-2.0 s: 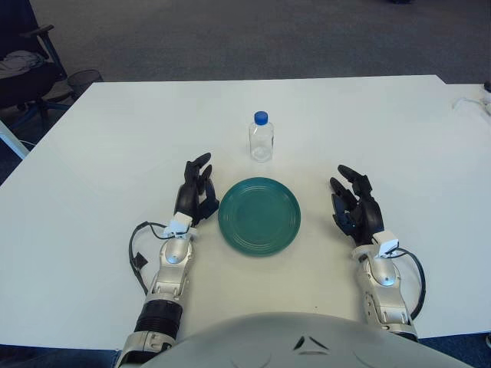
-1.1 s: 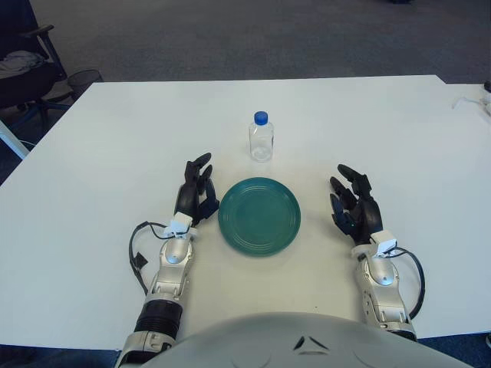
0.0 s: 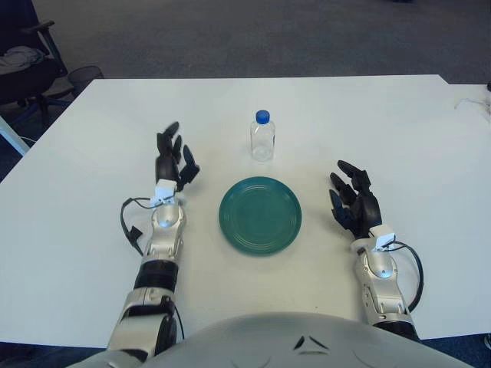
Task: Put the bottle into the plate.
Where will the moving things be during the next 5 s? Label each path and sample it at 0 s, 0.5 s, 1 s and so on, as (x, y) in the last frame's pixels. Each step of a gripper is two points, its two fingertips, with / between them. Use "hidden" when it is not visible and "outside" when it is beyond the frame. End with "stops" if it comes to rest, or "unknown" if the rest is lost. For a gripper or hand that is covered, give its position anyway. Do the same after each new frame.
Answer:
left gripper: (186, 146)/(177, 123) (206, 132)/(191, 107) (227, 119)/(204, 92) (248, 105)/(217, 77) (261, 119)/(241, 87) (275, 133)/(265, 98) (276, 136)/(266, 97) (273, 136)/(258, 96) (273, 138)/(256, 97) (276, 141)/(259, 101) (280, 143)/(263, 103)
right gripper: (331, 190)/(338, 162) (330, 189)/(337, 160) (329, 187)/(336, 159) (328, 186)/(335, 158) stops

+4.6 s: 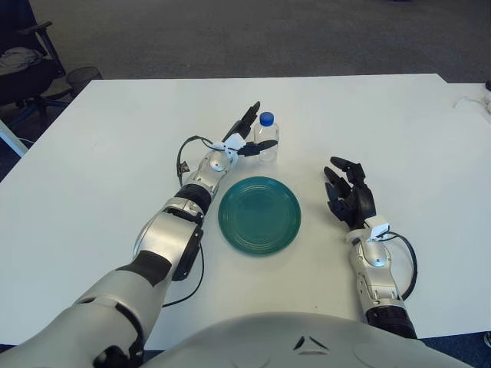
clear bottle with blue cap: (266, 139) (269, 139) (272, 140) (273, 140) (274, 140) (278, 142) (282, 145) (285, 149) (286, 149) (285, 150) (283, 126)
left gripper: (277, 142)/(259, 102) (281, 143)/(263, 103) (284, 145)/(268, 105) (286, 146)/(270, 106) (287, 147)/(271, 108) (289, 151)/(274, 110) (291, 157)/(276, 117) (292, 160)/(281, 121) (294, 160)/(283, 123) (292, 159)/(285, 124) (287, 134)/(282, 103)

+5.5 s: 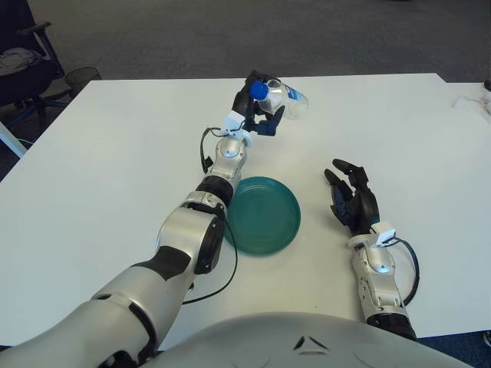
clear bottle with blue cap: (281, 100) (275, 99) (260, 115) (245, 131) (233, 161) (223, 182) (228, 193) (237, 197) (248, 193) (257, 186) (261, 183)
left gripper: (283, 107)/(279, 81) (278, 106)/(274, 80) (260, 126)/(265, 98) (241, 146)/(255, 116) (225, 178)/(250, 151) (213, 198)/(244, 178) (217, 207)/(249, 190) (224, 209)/(257, 194) (237, 207)/(268, 190) (247, 202)/(276, 182) (252, 200)/(280, 180)

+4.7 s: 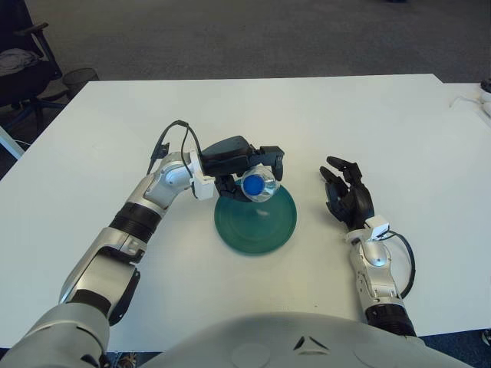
clear bottle with blue cap: (259, 184) (262, 183) (260, 186) (258, 189) (256, 196) (268, 186) stops
green plate: (255, 215) (255, 215) (256, 215) (256, 215) (258, 205) (271, 200) stops
left gripper: (250, 201)/(278, 180) (252, 200)/(280, 179) (250, 200)/(278, 184) (247, 200)/(277, 188) (239, 205)/(275, 195) (228, 216)/(284, 189) (228, 209)/(285, 172) (229, 201)/(285, 156) (239, 166)/(275, 111) (229, 134)/(242, 86) (194, 122)/(194, 100)

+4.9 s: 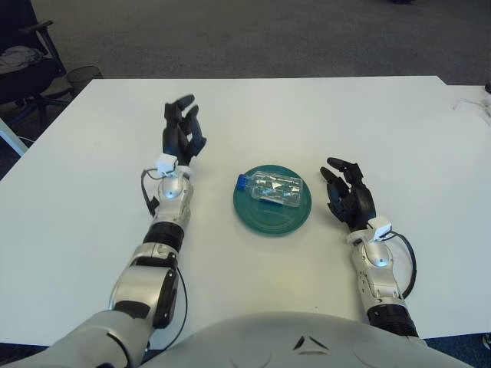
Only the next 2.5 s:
left gripper: (193, 119)/(193, 97) (198, 133)/(199, 115) (203, 145)/(204, 131) (206, 151)/(207, 136) (209, 154)/(210, 138) (213, 157)/(213, 141)

